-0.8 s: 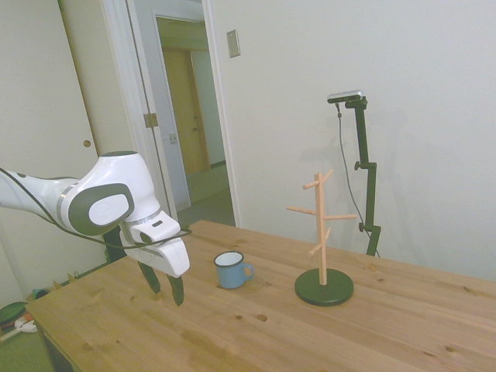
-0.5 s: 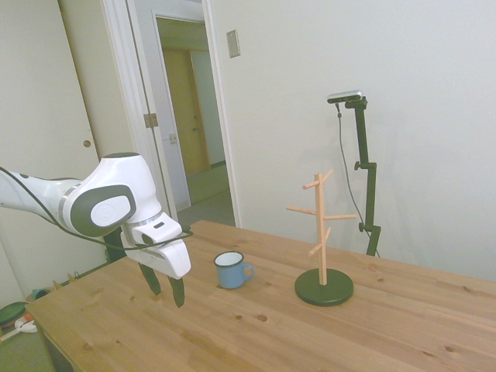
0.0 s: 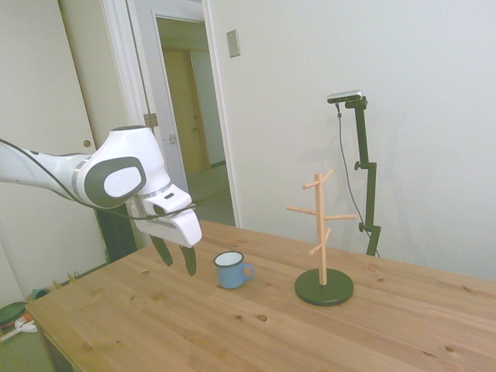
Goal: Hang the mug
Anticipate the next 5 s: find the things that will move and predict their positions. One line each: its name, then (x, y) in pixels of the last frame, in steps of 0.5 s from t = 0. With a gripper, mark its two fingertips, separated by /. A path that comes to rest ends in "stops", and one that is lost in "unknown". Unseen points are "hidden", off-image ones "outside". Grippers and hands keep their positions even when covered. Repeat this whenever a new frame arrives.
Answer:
blue enamel mug: (232, 270) (232, 270) (232, 270) (232, 270) (232, 270) (232, 270) (234, 270) (238, 270) (246, 268) (261, 263) (271, 260)
gripper: (192, 273)/(171, 264) (204, 251)/(182, 248) (217, 247)/(196, 246) (222, 255)/(201, 254) (224, 259)/(203, 258) (222, 261)/(211, 261) (223, 265)/(219, 265) (225, 266)/(225, 266) (231, 264)/(231, 264) (245, 260)/(245, 260) (270, 252)/(270, 252)

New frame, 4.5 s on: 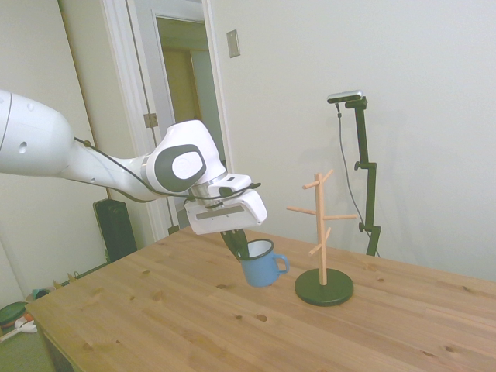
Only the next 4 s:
blue enamel mug: (261, 263) (271, 260) (281, 256) (291, 252) (292, 249) (293, 249) (295, 250) (302, 260) (311, 273)
gripper: (245, 260)/(245, 260) (270, 252)/(270, 252) (277, 246)/(277, 246) (273, 249)/(273, 249) (275, 246)/(275, 246) (277, 246)/(277, 246) (278, 247)/(278, 247) (280, 248)/(280, 248) (284, 250)/(279, 250)

